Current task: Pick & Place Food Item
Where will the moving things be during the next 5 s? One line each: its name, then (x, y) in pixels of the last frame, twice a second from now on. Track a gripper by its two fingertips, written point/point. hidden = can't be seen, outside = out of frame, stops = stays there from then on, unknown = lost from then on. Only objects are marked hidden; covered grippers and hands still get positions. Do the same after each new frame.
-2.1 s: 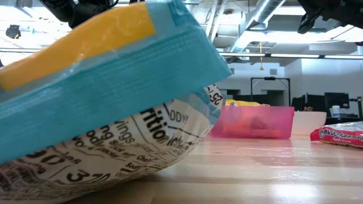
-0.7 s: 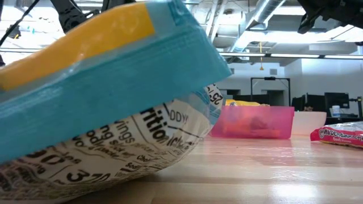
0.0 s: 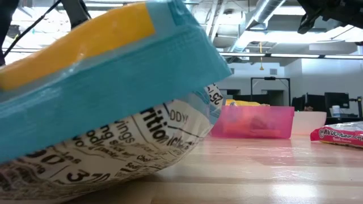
robot's left gripper: (197, 74)/(197, 74) (193, 85)/(193, 85) (192, 92)/(192, 92) (192, 96)/(192, 96) (193, 96)/(193, 95) (194, 95)/(194, 93) (198, 86)/(199, 83) (205, 51)/(205, 50) (203, 21)/(203, 21) (201, 18)/(201, 17) outside

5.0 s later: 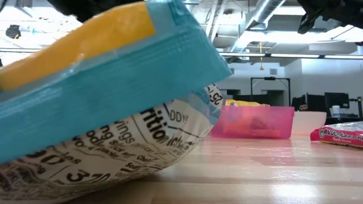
yellow and blue ramen packet: (96, 102) (96, 102) (96, 102) (96, 102) (96, 102) (96, 102) (96, 102) (96, 102) (112, 118) (121, 128) (124, 131)
robot's left gripper: outside outside (163, 43)/(163, 42) (175, 78)/(175, 77) (193, 63)/(179, 48) (204, 86)/(187, 72) (192, 108)/(172, 91) (195, 104)/(174, 86) (209, 112)/(190, 95) (208, 113)/(192, 98) (193, 123)/(175, 109)

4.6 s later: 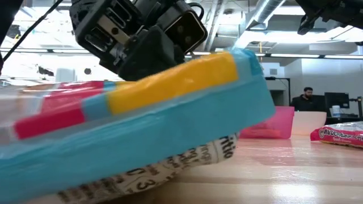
yellow and blue ramen packet: (122, 129) (124, 132) (130, 138) (137, 142) (184, 108) (220, 22) (219, 20) (216, 32) (213, 41) (211, 47) (212, 45)
robot's left gripper: (214, 108)/(198, 93) (194, 123)/(178, 110) (189, 119)/(182, 114) (186, 116)/(186, 116) (202, 77)/(202, 77) outside outside (208, 0)/(208, 0) (206, 14)/(206, 13) stops
robot's right gripper: outside outside outside outside outside outside outside outside outside (273, 22)/(273, 22) (261, 47)/(261, 48)

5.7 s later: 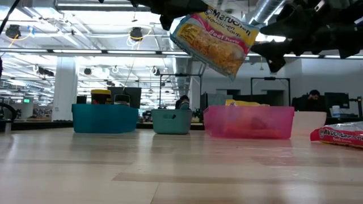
yellow and blue ramen packet: (214, 41) (213, 45) (213, 46) (212, 46) (212, 46) (211, 47) (211, 48) (211, 51) (216, 64) (222, 76) (233, 85)
robot's left gripper: (207, 9)/(207, 9) (206, 11)/(206, 11) (206, 11)/(206, 11) (206, 11)/(206, 11) (206, 11)/(206, 11) (206, 12)/(206, 11) (201, 9)/outside outside outside stops
robot's right gripper: (259, 33)/(250, 48) (252, 19)/(240, 36) (244, 34)/(235, 49) (236, 46)/(232, 56) (235, 43)/(232, 49) (234, 45)/(233, 47) (234, 45)/(233, 47) (234, 46)/(233, 48) (229, 56)/(229, 57) (240, 64)/(240, 65) (256, 79)/(256, 80)

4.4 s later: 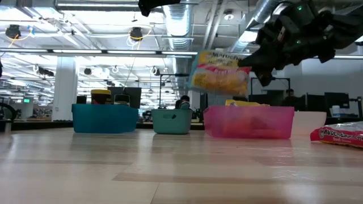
yellow and blue ramen packet: (220, 74) (231, 83) (241, 93) (247, 99) stops
robot's right gripper: (236, 67)/(236, 68) (256, 79)/(256, 80) (263, 88)/(263, 89) (263, 88)/(262, 91) (260, 87)/(261, 93) (264, 70)/(265, 76) (304, 72)/(307, 80) (322, 41)/(322, 52) (320, 51)/(320, 62) (337, 87)/(343, 95) (358, 108)/(361, 111)

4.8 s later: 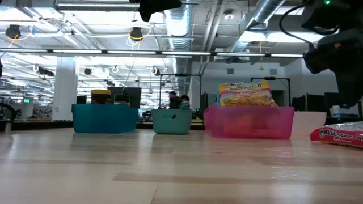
pink ramen packet: (349, 135) (349, 135) (349, 135) (346, 135) (331, 136) (317, 137) (311, 137) stops
robot's left gripper: (182, 3)/outside (183, 1)/outside (183, 1)/outside (183, 1)/outside (183, 1)/outside (183, 1)/outside (183, 1)/outside (183, 0)/outside outside stops
robot's right gripper: (344, 101)/(350, 106) outside outside outside outside (334, 130)/(334, 130) outside outside (338, 115)/(338, 115) (326, 112)/(326, 112) (326, 112)/(326, 112)

